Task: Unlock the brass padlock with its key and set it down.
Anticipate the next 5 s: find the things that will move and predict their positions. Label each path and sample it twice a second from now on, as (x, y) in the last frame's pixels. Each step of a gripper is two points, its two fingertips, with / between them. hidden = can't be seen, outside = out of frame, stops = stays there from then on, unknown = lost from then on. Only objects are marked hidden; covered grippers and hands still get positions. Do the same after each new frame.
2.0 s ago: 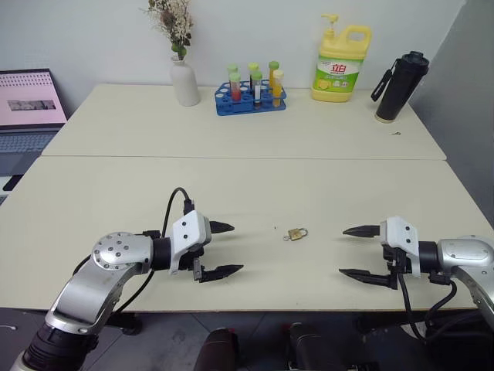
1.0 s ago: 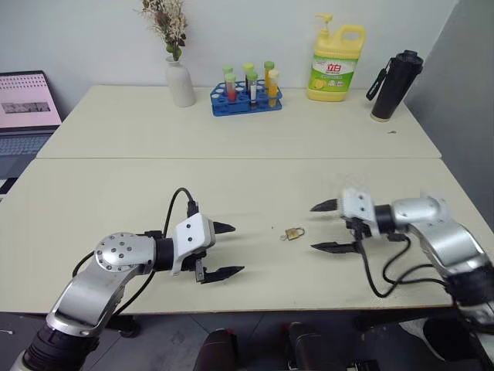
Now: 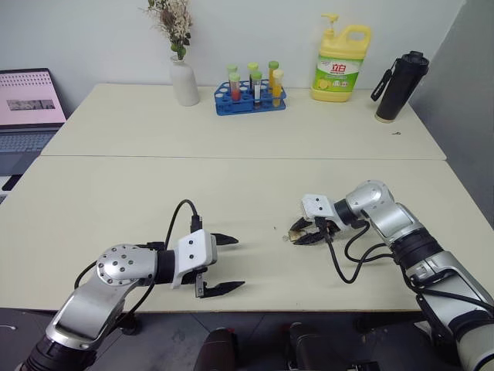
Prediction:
brass padlock: (298, 233) (304, 226) (309, 212) (295, 198) (291, 192) (289, 189) (293, 190) (291, 193) (289, 193) (288, 193) (290, 189)
small silver key: (287, 237) (292, 226) (296, 211) (282, 198) (278, 192) (278, 190) (279, 190) (278, 194) (276, 194) (276, 194) (279, 188)
left gripper: (239, 241)/(245, 282) (237, 231)/(247, 269) (249, 200)/(263, 231) (267, 185)/(281, 214) (276, 184)/(286, 206) (279, 190)/(281, 195) (272, 190)/(279, 203) (273, 185)/(280, 198) (276, 191)/(279, 196) (278, 192)/(279, 196) (280, 185)/(280, 189)
right gripper: (289, 230)/(293, 243) (296, 220)/(298, 232) (303, 204)/(303, 216) (290, 191)/(288, 202) (285, 184)/(284, 198) (284, 182)/(283, 195) (287, 182)/(286, 196) (285, 186)/(284, 199) (282, 187)/(281, 199) (282, 186)/(281, 199) (284, 181)/(283, 194)

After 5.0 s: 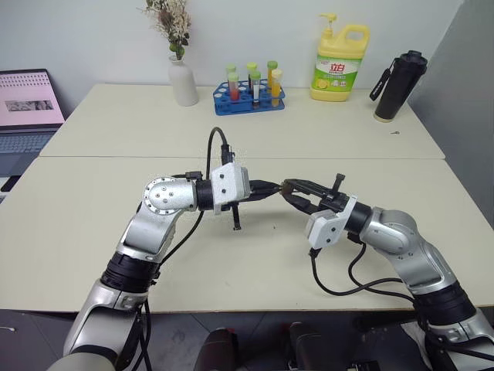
brass padlock: (290, 189) (293, 184) (287, 186) (286, 186) (286, 185) (288, 186) (292, 189) (293, 198) (292, 202) (293, 205) (285, 209)
left gripper: (280, 185)/(280, 189) (279, 172)/(283, 186) (277, 173)/(288, 197) (279, 174)/(290, 193) (286, 182)/(290, 188) (287, 183)/(291, 188) (290, 185)/(294, 192) (291, 192)/(296, 201) (290, 196)/(296, 206) (291, 198)/(296, 207) (285, 204)/(289, 209)
right gripper: (284, 181)/(283, 194) (286, 177)/(285, 190) (281, 179)/(282, 194) (280, 179)/(281, 196) (285, 180)/(284, 200) (302, 191)/(295, 215) (301, 206)/(301, 210) (302, 188)/(303, 191) (296, 200)/(296, 203) (296, 204)/(296, 207) (313, 226)/(310, 246)

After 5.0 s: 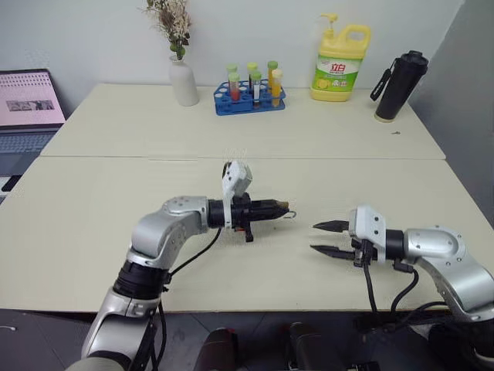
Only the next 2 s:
brass padlock: (285, 209) (281, 223) (277, 228) (272, 231) (273, 231)
left gripper: (285, 204)/(289, 209) (283, 220)/(286, 224) (273, 204)/(282, 216) (261, 183)/(277, 204) (226, 205)/(239, 236)
right gripper: (313, 226)/(310, 246) (310, 217)/(303, 255) (309, 214)/(301, 252) (310, 213)/(302, 250) (314, 215)/(309, 255)

